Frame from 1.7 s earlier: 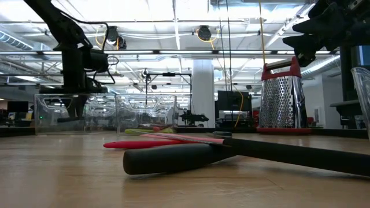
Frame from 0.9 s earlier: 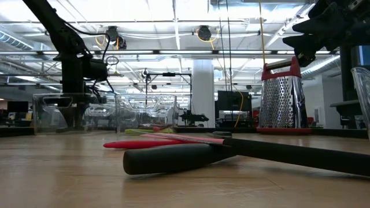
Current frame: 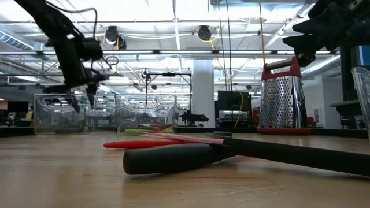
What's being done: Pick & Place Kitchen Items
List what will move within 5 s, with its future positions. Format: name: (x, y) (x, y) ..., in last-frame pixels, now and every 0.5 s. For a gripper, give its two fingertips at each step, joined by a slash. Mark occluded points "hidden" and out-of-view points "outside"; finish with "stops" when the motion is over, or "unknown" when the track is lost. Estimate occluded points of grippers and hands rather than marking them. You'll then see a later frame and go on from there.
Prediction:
pink silicone spatula: (180, 138) (180, 138) (180, 138) (180, 138) (180, 138) (180, 138) (180, 138) (180, 138) (180, 138) (181, 138) (187, 115)
robot's left gripper: (80, 113)/(95, 109) (96, 78)/(108, 67) (125, 41)/(132, 23) (153, 16)/outside (167, 41)/(180, 12) (183, 44)/(202, 23) (207, 64)/(212, 58) (209, 107)/(207, 112) (201, 133)/(196, 140) (201, 143)/(196, 148) (201, 145)/(200, 146)
robot's right gripper: (290, 37)/(282, 48) (290, 37)/(282, 48) (290, 36)/(283, 47) (290, 33)/(283, 46) (289, 33)/(283, 46) (289, 33)/(283, 46) (290, 34)/(283, 48) (288, 39)/(282, 52) (285, 46)/(280, 59) (284, 53)/(279, 65) (283, 55)/(279, 68)

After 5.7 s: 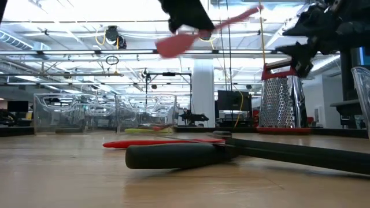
pink silicone spatula: (203, 33) hidden (223, 1) (225, 3) (229, 5) (231, 7) (231, 16) (237, 24) (269, 27) (309, 18) (347, 32)
robot's left gripper: (212, 30)/(212, 30) outside outside outside outside (229, 3)/(229, 3) (229, 12)/(229, 11) (228, 23)/(232, 12) (212, 41)/(218, 30) (209, 46)/(215, 38) (209, 48)/(215, 41)
robot's right gripper: (280, 43)/(275, 56) outside/(271, 8) outside/(257, 1) (238, 14)/(234, 14) (223, 28)/(221, 24) (225, 32)/(224, 28) (230, 42)/(230, 41) (240, 57)/(240, 57) (275, 58)/(275, 58) (333, 29)/(334, 32) outside

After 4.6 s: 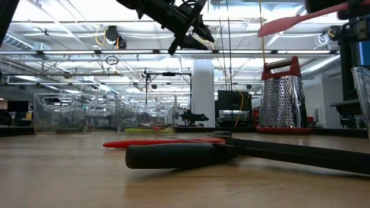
pink silicone spatula: (315, 14) (356, 36) hidden (367, 95) hidden hidden hidden hidden hidden hidden hidden
robot's left gripper: (208, 47)/(214, 39) (211, 46)/(217, 39) (216, 40)/(221, 33) (220, 33)/(225, 24) (222, 29)/(227, 19) (222, 29)/(226, 19) (214, 20)/(217, 9) (194, 24)/(197, 10) (180, 39)/(186, 26) (180, 85)/(187, 76) (176, 124)/(185, 119)
robot's right gripper: (350, 19)/(350, 22) outside outside outside outside outside outside outside outside outside outside

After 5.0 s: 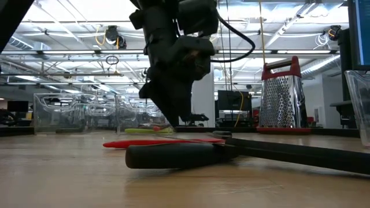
red silicone spatula: (164, 143) (164, 143) (164, 143) (163, 142) (176, 116) (196, 73) hidden hidden hidden hidden hidden
robot's left gripper: (176, 124)/(185, 119) (186, 124)/(201, 117) (181, 138)/(197, 135) (176, 160)/(181, 162) (184, 145)/(185, 145) (207, 82)/(208, 81) outside outside outside outside outside

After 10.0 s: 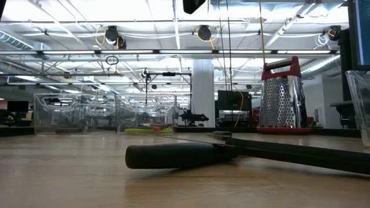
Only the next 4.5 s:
robot's left gripper: outside outside outside outside (231, 65)/(241, 56) (238, 50)/(248, 39) outside outside outside outside
robot's right gripper: outside outside outside outside outside outside outside (224, 39)/(224, 39) (217, 89)/(218, 90) (214, 116)/(223, 121)

